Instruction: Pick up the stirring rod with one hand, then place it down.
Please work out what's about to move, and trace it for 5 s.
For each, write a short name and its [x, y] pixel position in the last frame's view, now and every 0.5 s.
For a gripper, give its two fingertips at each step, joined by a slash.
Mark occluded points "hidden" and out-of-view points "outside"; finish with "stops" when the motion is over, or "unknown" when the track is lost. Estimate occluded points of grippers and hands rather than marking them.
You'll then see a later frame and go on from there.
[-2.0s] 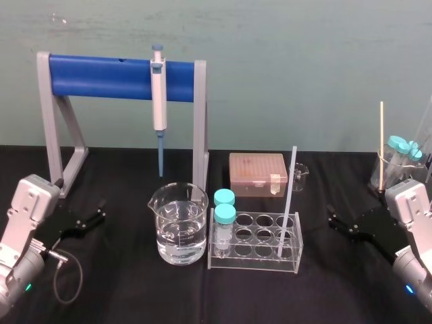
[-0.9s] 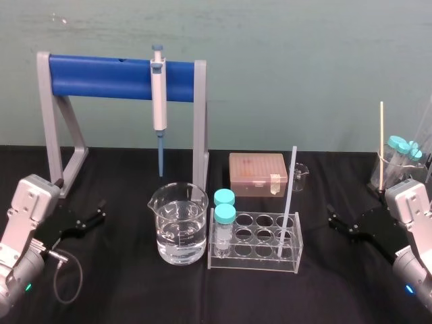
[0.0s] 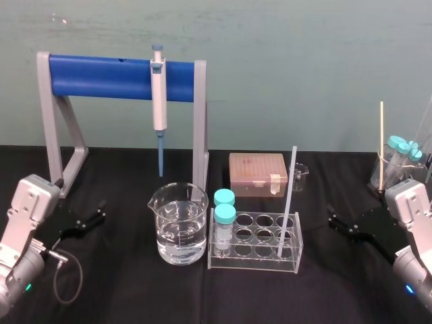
robot's right gripper: [329, 205]/[367, 186] [329, 205]/[367, 186] [329, 189]/[367, 170] [315, 168]/[353, 148] [308, 154]/[342, 139] [302, 147]/[331, 138] [290, 152]/[315, 146] [279, 156]/[302, 150] [269, 163]/[291, 157] stops

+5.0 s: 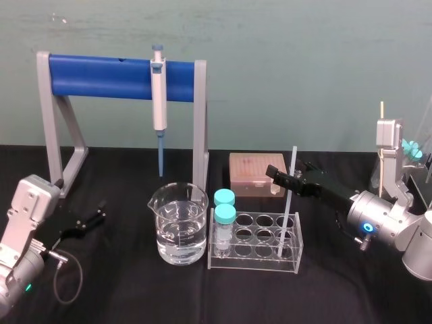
translucent white stirring rod: [288, 201] [288, 201] [288, 201] [289, 198] [290, 192] [290, 184] [291, 163] [294, 151] [297, 153] stops
robot's right gripper: [268, 166]/[290, 160] [270, 165]/[287, 160] [276, 164]/[283, 162] [280, 164]/[282, 163] [280, 161]/[283, 160] [280, 147]/[283, 146] [279, 127]/[281, 126] [279, 117]/[282, 115] [283, 120]/[287, 118] stops

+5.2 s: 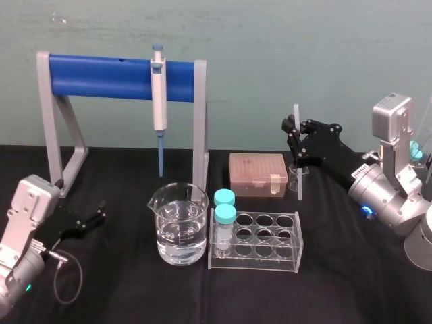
translucent white stirring rod: [298, 152] [298, 152] [298, 152] [298, 152] [298, 152] [298, 152] [298, 152] [284, 155] [275, 164] [277, 170] [280, 175]
robot's right gripper: [284, 119]/[287, 117] [284, 119]/[287, 117] [284, 119]/[287, 117] [284, 119]/[287, 117] [284, 119]/[287, 117] [284, 119]/[287, 117] [284, 120]/[287, 117] [269, 122]/[272, 120] [260, 132]/[263, 130] [260, 138]/[263, 136] [263, 145]/[266, 143]

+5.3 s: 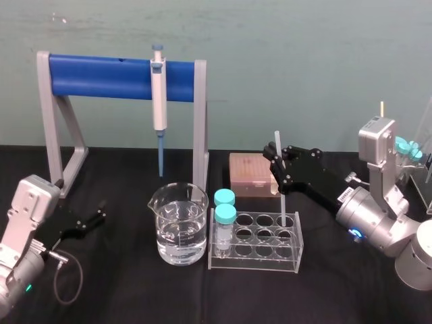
translucent white stirring rod: [281, 179] [277, 189] [276, 196] [276, 197] [274, 200] stops
robot's right gripper: [265, 148]/[268, 145] [260, 158]/[263, 156] [260, 166]/[263, 164] [261, 165]/[264, 163] [256, 166]/[265, 160] [249, 171]/[270, 154] [246, 174]/[274, 152] [257, 149]/[292, 124] [296, 163]/[333, 147] [301, 177]/[335, 166] [301, 176]/[335, 165]

